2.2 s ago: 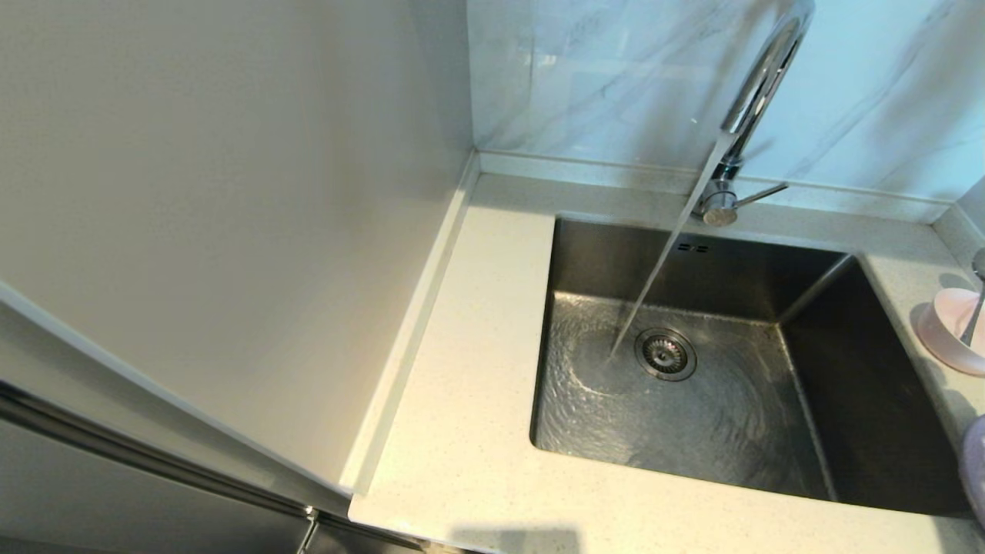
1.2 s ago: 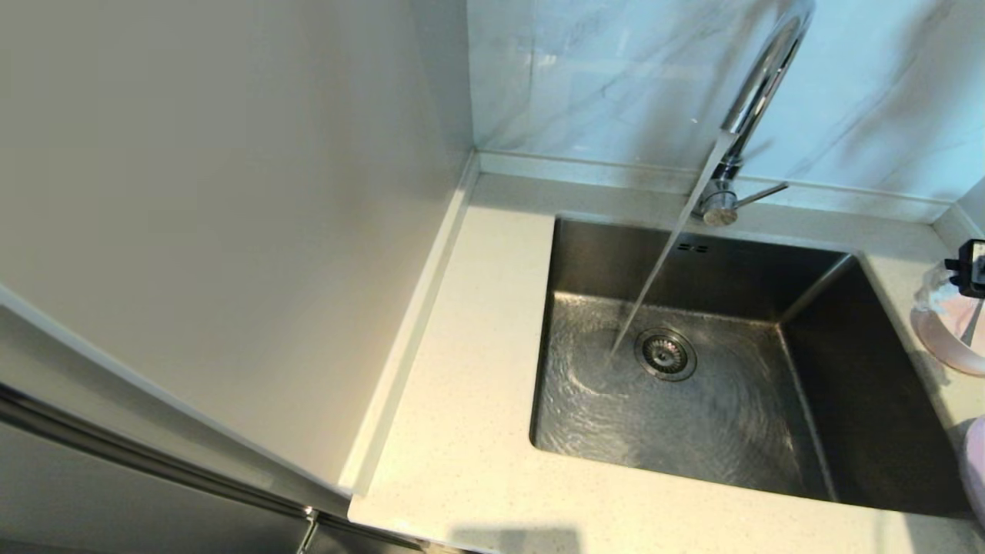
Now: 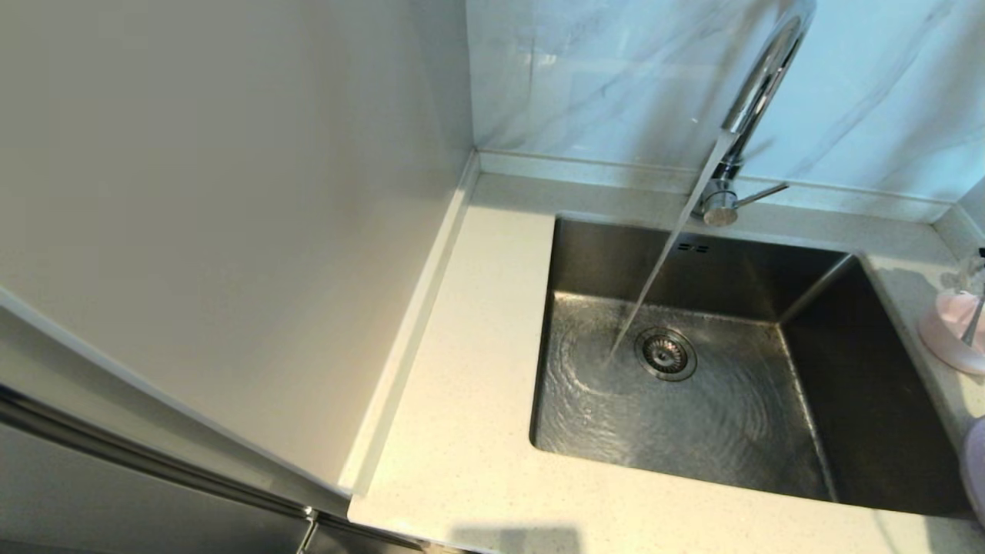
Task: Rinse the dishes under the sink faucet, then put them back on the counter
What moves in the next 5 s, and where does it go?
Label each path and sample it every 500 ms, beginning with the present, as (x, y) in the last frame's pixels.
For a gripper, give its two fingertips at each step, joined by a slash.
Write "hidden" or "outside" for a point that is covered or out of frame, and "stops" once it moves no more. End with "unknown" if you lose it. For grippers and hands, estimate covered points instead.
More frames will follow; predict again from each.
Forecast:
robot's right gripper: (960, 288)/outside outside outside outside outside (967, 280)/outside (946, 265)/outside (952, 269)/outside (949, 271)/outside (939, 279)/outside (933, 279)/outside

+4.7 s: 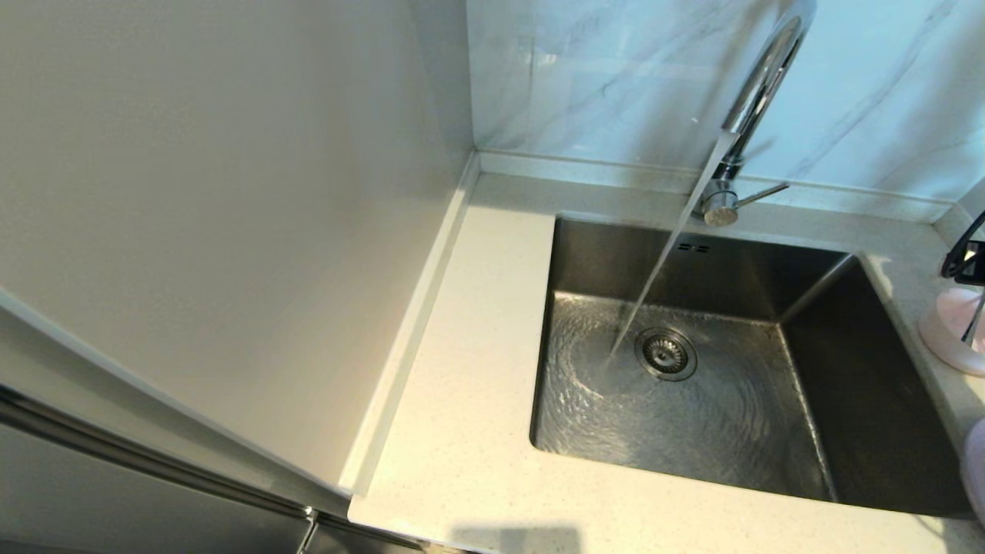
metal serving spoon: (979, 294) (979, 294) (979, 294) (979, 294) (979, 294) (978, 292) (976, 290) (975, 285) (972, 274) (960, 278) (942, 291)
robot's right gripper: (935, 282)/outside (931, 277)/outside (931, 278)/outside (927, 279)/outside (929, 281)/outside (947, 287)/outside (972, 287)/(974, 288) (977, 275)/(979, 275) (983, 257)/outside outside (975, 255)/(977, 256)

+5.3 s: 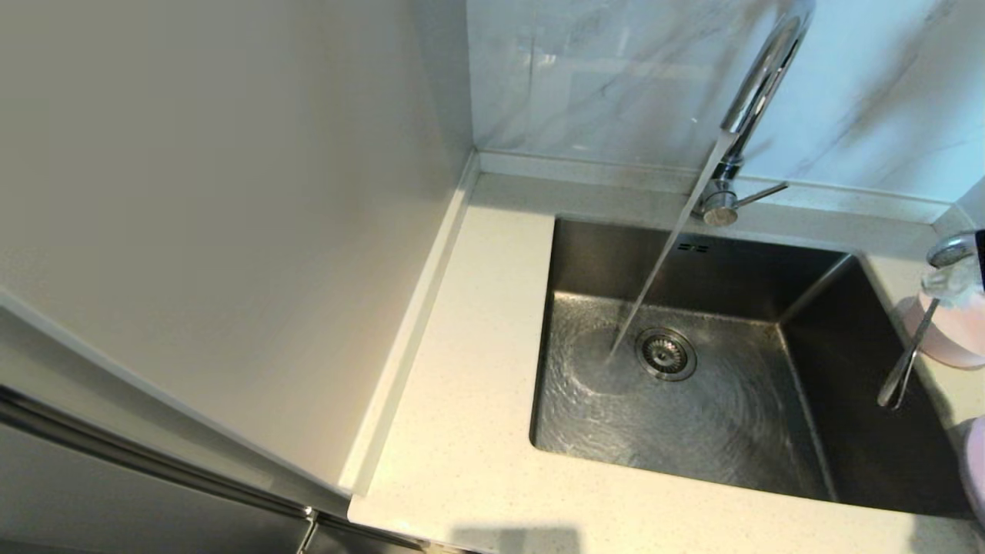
metal serving spoon: (933, 299) (883, 332) (829, 319) (833, 300) (812, 289) (780, 245) (767, 195) (812, 173) (800, 167) (791, 164) (783, 166)
robot's right gripper: (928, 285)/(930, 285) (866, 316)/(868, 316) (800, 306)/(801, 305) (819, 286)/(820, 285) (803, 278)/(804, 278) (778, 195)/(779, 197) (771, 203)/(772, 204) (818, 167)/(819, 169) (817, 159)/(818, 161) (799, 152)/(800, 153) (796, 155)/(797, 157)

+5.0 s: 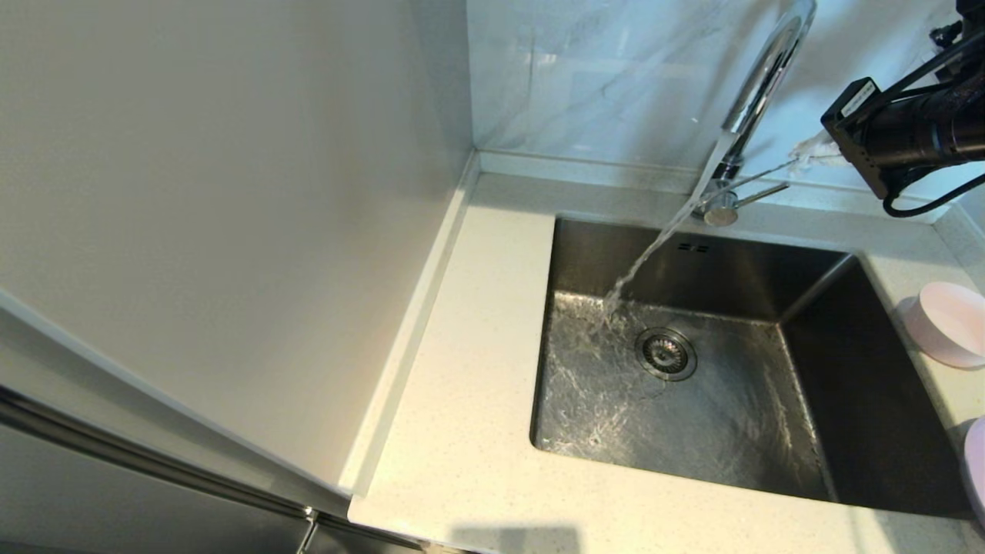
metal serving spoon: (783, 166) (771, 172) (758, 177) (741, 185) (724, 192) (714, 197) (707, 203) (728, 201) (808, 164) (887, 134) (930, 166)
robot's right gripper: (796, 155)/(797, 157) (780, 163)/(781, 165) (763, 166)/(764, 168) (749, 171)/(750, 173) (736, 179)/(738, 181) (726, 183)/(727, 185) (720, 189)/(721, 190) (740, 191)/(741, 192) (820, 163)/(821, 163) (941, 51)/(943, 52) (947, 142)/(949, 142)

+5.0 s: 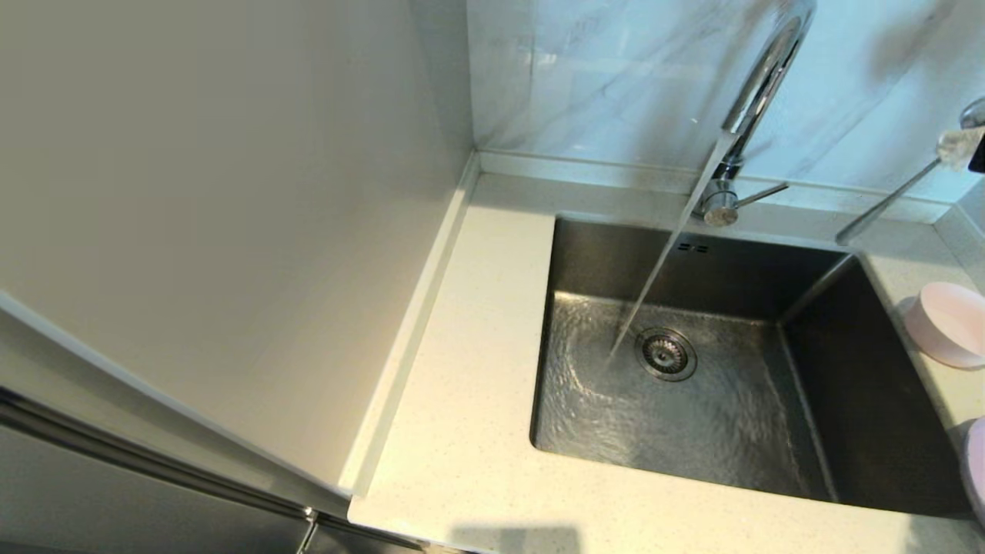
robot's right gripper: (947, 142)/(949, 142) outside outside (777, 231)/(778, 229) outside outside outside outside outside outside outside

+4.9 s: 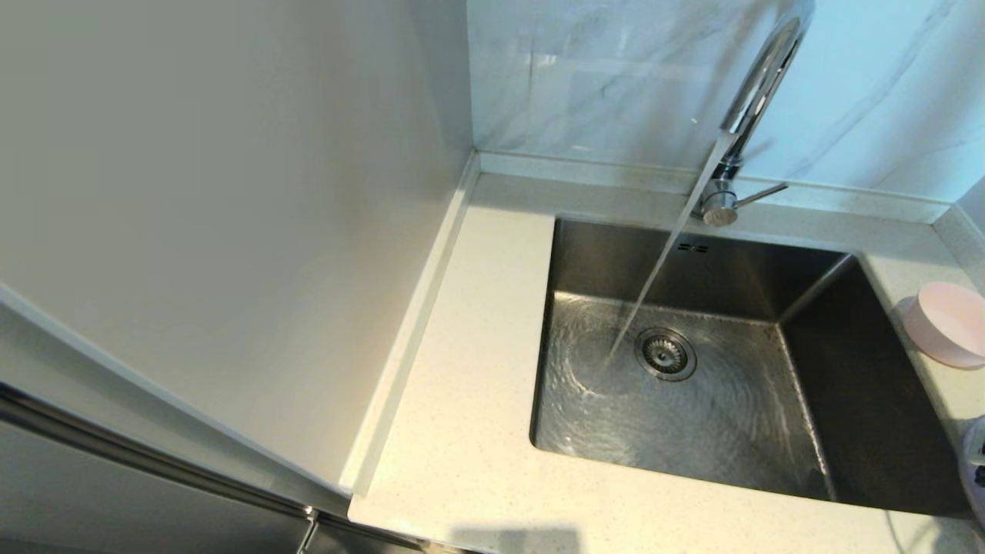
robot's right gripper: outside outside outside outside outside outside (875, 325)/(971, 322) (872, 311)/(968, 310) (873, 318)/(965, 319) (873, 319)/(957, 320) (907, 322)/(921, 322)

